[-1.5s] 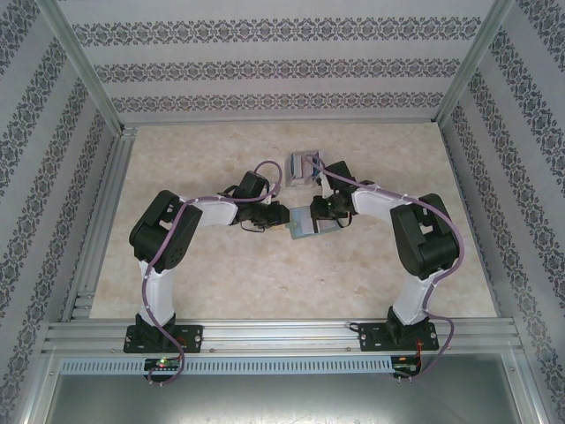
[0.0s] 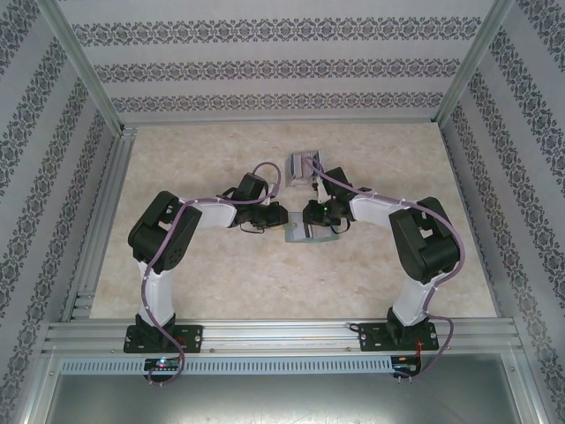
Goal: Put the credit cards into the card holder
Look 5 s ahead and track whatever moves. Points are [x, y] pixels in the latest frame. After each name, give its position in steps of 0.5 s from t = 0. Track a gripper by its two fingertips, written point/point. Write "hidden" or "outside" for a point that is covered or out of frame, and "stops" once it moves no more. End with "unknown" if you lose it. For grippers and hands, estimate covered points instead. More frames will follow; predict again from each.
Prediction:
green card holder wallet: [312, 226] [311, 225] [310, 224] [308, 223] [303, 225] [299, 229] stops
white card with black stripe: [311, 225] [311, 223] [311, 221] [311, 221] [307, 228] [305, 232] stops
robot's left gripper: [285, 222]/[288, 221] [283, 213]/[287, 212] [292, 204]/[296, 203] [284, 221]/[289, 220] [293, 249]/[298, 248] [303, 257]/[308, 257] [301, 241]/[307, 241] [277, 204]/[284, 203] [258, 156]/[266, 152] [258, 158]/[266, 152] [274, 167]/[281, 161]
robot's right gripper: [305, 219]/[309, 220] [312, 218]/[318, 219] [316, 248]/[321, 249] [322, 229]/[327, 230] [312, 211]/[317, 211] [294, 217]/[299, 217] [299, 200]/[308, 199] [318, 170]/[329, 170] [325, 143]/[336, 146] [321, 152]/[331, 155] [313, 153]/[323, 157]

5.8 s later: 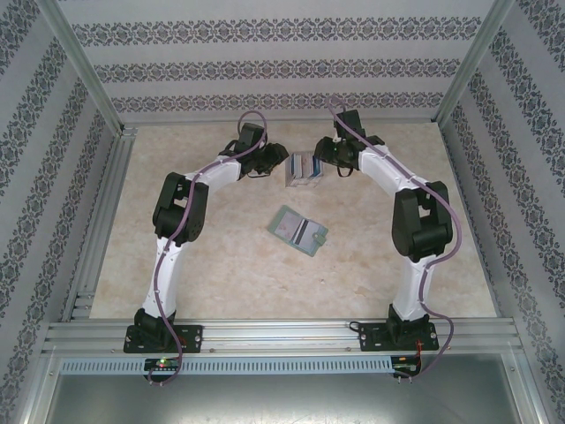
white patterned credit card: [316, 163] [314, 164] [312, 164] [312, 164] [312, 164] [313, 164] [315, 163] [319, 162] [327, 163] [318, 186] [313, 213]
robot's left gripper: [279, 162]/[286, 156] [282, 163]/[289, 157] [282, 163]/[289, 157] [282, 164]/[290, 158] [283, 161]/[290, 155] [285, 160]/[292, 154] [285, 160]/[292, 154] [285, 160]/[292, 154] [282, 159]/[290, 153] [268, 197]/[276, 195] [271, 215]/[279, 212]
robot's right gripper: [320, 153]/[331, 156] [314, 162]/[324, 166] [310, 164]/[320, 166] [307, 163]/[318, 165] [306, 160]/[317, 163] [309, 160]/[315, 161] [316, 158]/[317, 158] [325, 157]/[326, 157] [336, 156]/[336, 156] [325, 187]/[326, 187] [316, 230]/[316, 231]

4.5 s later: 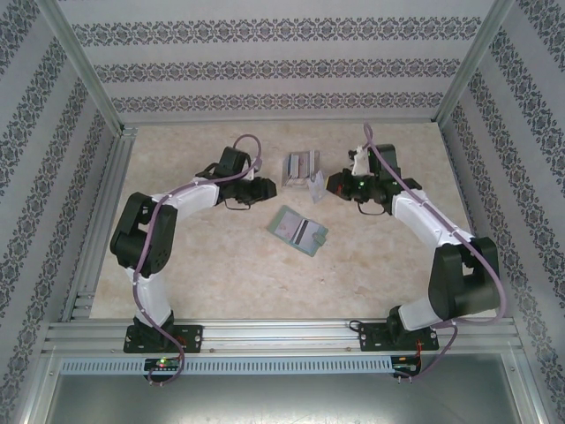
green card holder wallet: [298, 231] [298, 231] [299, 232] [302, 235] [304, 237] [304, 237] [307, 238] stops
white card with black stripe: [304, 234] [304, 235] [305, 235] [309, 237] [311, 238] [311, 238] [314, 239] stops
white patterned credit card: [318, 186] [313, 213] [309, 234] [308, 234] [305, 234] [301, 235] stops
robot's left gripper: [268, 196]/[276, 194] [271, 215]/[279, 212] [276, 230]/[279, 230] [279, 237]/[281, 236] [280, 237]/[282, 236] [281, 237]/[283, 236] [282, 237]/[284, 236] [287, 240]/[289, 239] stops
robot's right gripper: [326, 186]/[326, 186] [316, 230]/[316, 230] [319, 233]/[319, 233] [318, 234]/[318, 234] [314, 237]/[314, 237] [307, 239]/[307, 240] [306, 240]/[306, 240] [299, 241]/[300, 241] [309, 231]/[315, 231] [308, 239]/[314, 240] [302, 238]/[308, 239]

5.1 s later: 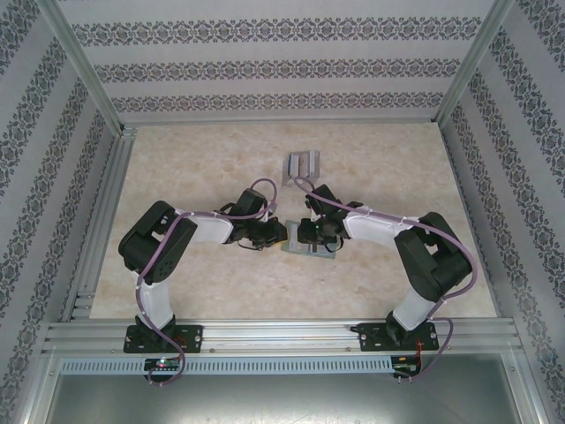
robot's left gripper: [286, 240]/[288, 239] [286, 240]/[288, 239] [281, 238]/[286, 236] [282, 233]/[289, 231] [305, 229]/[309, 228] [321, 234]/[321, 234] [319, 239]/[319, 239] [319, 239]/[319, 239] [319, 239]/[319, 239] [319, 239]/[319, 239] [312, 237]/[316, 236]
robot's right gripper: [302, 238]/[308, 238] [294, 238]/[301, 238] [304, 233]/[311, 233] [329, 241]/[336, 242] [335, 237]/[341, 239] [337, 237]/[341, 239] [334, 238]/[338, 239] [330, 238]/[336, 240] [327, 231]/[333, 233] [320, 236]/[326, 238] [316, 232]/[323, 235]

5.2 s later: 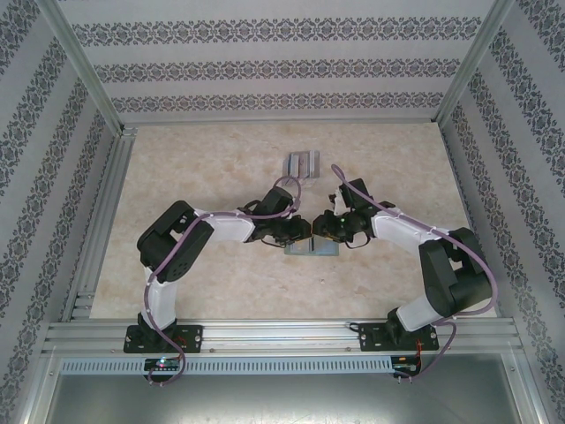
robot's left gripper: [308, 237]/[312, 236] [295, 236]/[297, 234] [272, 229]/[275, 228] [266, 202]/[272, 198] [277, 177]/[286, 173] [280, 180]/[290, 176] [283, 181]/[292, 177] [283, 181]/[292, 176] [283, 181]/[292, 176] [283, 181]/[292, 176] [278, 184]/[287, 180]
robot's right gripper: [312, 232]/[319, 235] [299, 231]/[306, 234] [284, 227]/[292, 229] [315, 191]/[323, 194] [318, 164]/[326, 167] [308, 158]/[317, 162] [305, 157]/[314, 161] [306, 157]/[314, 160] [309, 158]/[313, 159] [315, 157]/[316, 157] [320, 149]/[322, 150]

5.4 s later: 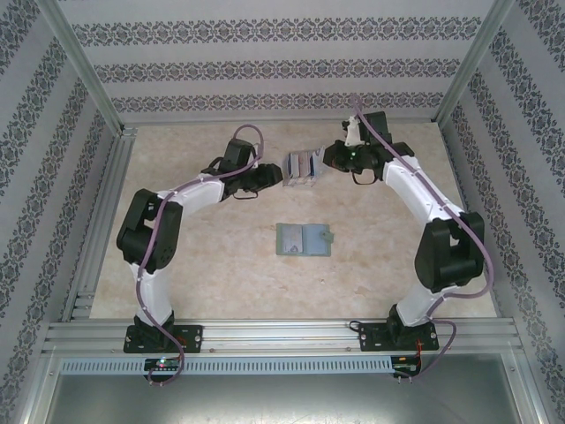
white patterned credit card: [318, 162] [312, 196] [307, 230] [306, 243] [308, 241] [309, 240] [306, 239] [301, 238] [294, 238] stops
robot's left gripper: [272, 181]/[281, 177] [264, 197]/[274, 193] [256, 219]/[265, 216] [254, 230]/[262, 227] [264, 235]/[272, 233] [272, 237]/[279, 235] [277, 238]/[283, 236] stops
robot's right gripper: [324, 159]/[326, 160] [324, 185]/[326, 186] [311, 227]/[312, 228] [310, 240]/[311, 241] [315, 238]/[316, 239] [313, 238]/[315, 239] [313, 238]/[314, 239] [309, 236]/[310, 236] [299, 238]/[300, 239] [295, 238]/[304, 239] [315, 238]/[326, 240]

